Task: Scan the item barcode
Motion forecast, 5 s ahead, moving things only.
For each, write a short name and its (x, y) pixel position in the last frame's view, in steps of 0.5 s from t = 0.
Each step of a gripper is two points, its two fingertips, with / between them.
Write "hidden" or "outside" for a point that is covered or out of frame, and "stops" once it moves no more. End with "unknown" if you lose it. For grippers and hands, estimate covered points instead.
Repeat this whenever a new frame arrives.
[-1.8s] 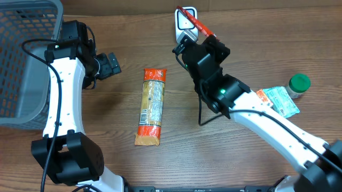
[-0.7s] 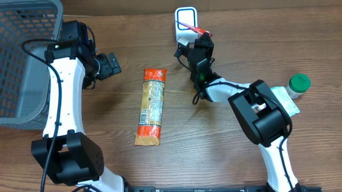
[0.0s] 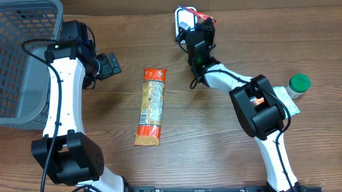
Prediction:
red stick sachet: (197, 14) (200, 25) (199, 27) (196, 24) (203, 24) hidden hidden (264, 94) (265, 96) (266, 99) (267, 100)
robot's right gripper: (211, 20)/(211, 20) (211, 30)/(211, 30) (209, 32)/(209, 32) (207, 28)/(207, 28) (215, 27)/(215, 27) (247, 79)/(247, 79) (261, 101)/(261, 101) (265, 104)/(265, 104) (266, 106)/(266, 106) (260, 108)/(271, 107) (239, 104)/(251, 104)

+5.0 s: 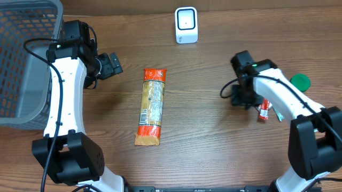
orange-ended spaghetti packet: (152, 107) (152, 107) (152, 107) (152, 107) (162, 110) (186, 116) stops
robot's right gripper: (239, 104)/(251, 104) (172, 103)/(195, 103) (157, 123)/(163, 122) (152, 126)/(166, 123) (179, 126)/(198, 120) (212, 119)/(232, 110) (189, 119)/(202, 104) (183, 115)/(194, 99) (184, 121)/(194, 105) stops

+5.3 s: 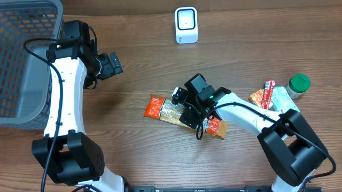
robot's right gripper: (183, 121)/(191, 103) (185, 123)/(192, 106) (189, 118)/(191, 112) (190, 116)/(191, 113) (186, 120)/(187, 116) (185, 116)/(191, 104) (178, 103)/(188, 84) (182, 116)/(190, 98) (182, 118)/(190, 100) (185, 120)/(192, 103) (188, 115)/(190, 109)

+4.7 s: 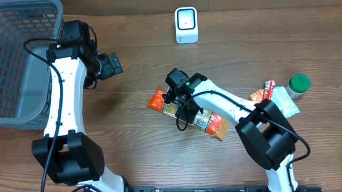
orange-ended spaghetti packet: (188, 114) (188, 113) (191, 113) (186, 94) (183, 75) (179, 57) (168, 25) (168, 6) (172, 2) (170, 6) (171, 9)
robot's right gripper: (186, 120)/(192, 105) (188, 115)/(190, 109) (189, 113)/(192, 108) (189, 95)/(191, 91) (191, 72)/(193, 68) (181, 52)/(183, 48) (166, 19)/(167, 15) (162, 2)/outside outside (171, 5)/(172, 3) (173, 10)/(174, 7)

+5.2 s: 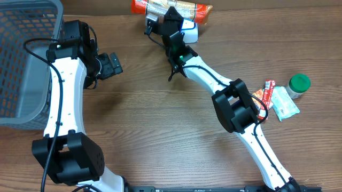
orange-ended spaghetti packet: (172, 10) (161, 13) (184, 45) (211, 87) (226, 97) (229, 101) stops
robot's right gripper: (172, 10)/(173, 7) (163, 14)/(164, 11) (188, 47)/(190, 44) (214, 87)/(216, 86) (226, 99)/(237, 97) (224, 89)/(246, 86) (233, 78)/(263, 78) (233, 78)/(262, 78) (233, 78)/(262, 78) (237, 71)/(270, 72) (270, 80)/(310, 84)

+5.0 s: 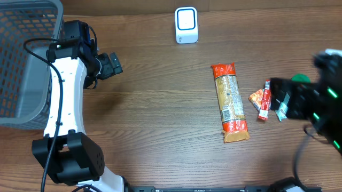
robot's left gripper: (95, 82)/(119, 70) (95, 82)/(119, 70) (95, 82)/(119, 70) (95, 81)/(119, 70) (95, 81)/(119, 70) (95, 81)/(119, 70) (95, 81)/(119, 70) (95, 82)/(119, 70) (96, 81)/(121, 70) (97, 72)/(130, 66) (84, 86)/(120, 81)
robot's right gripper: (270, 80)/(310, 84) (303, 118)/(341, 125) (295, 110)/(328, 113) (295, 107)/(328, 100) (268, 104)/(295, 103) (261, 108)/(290, 107) stops

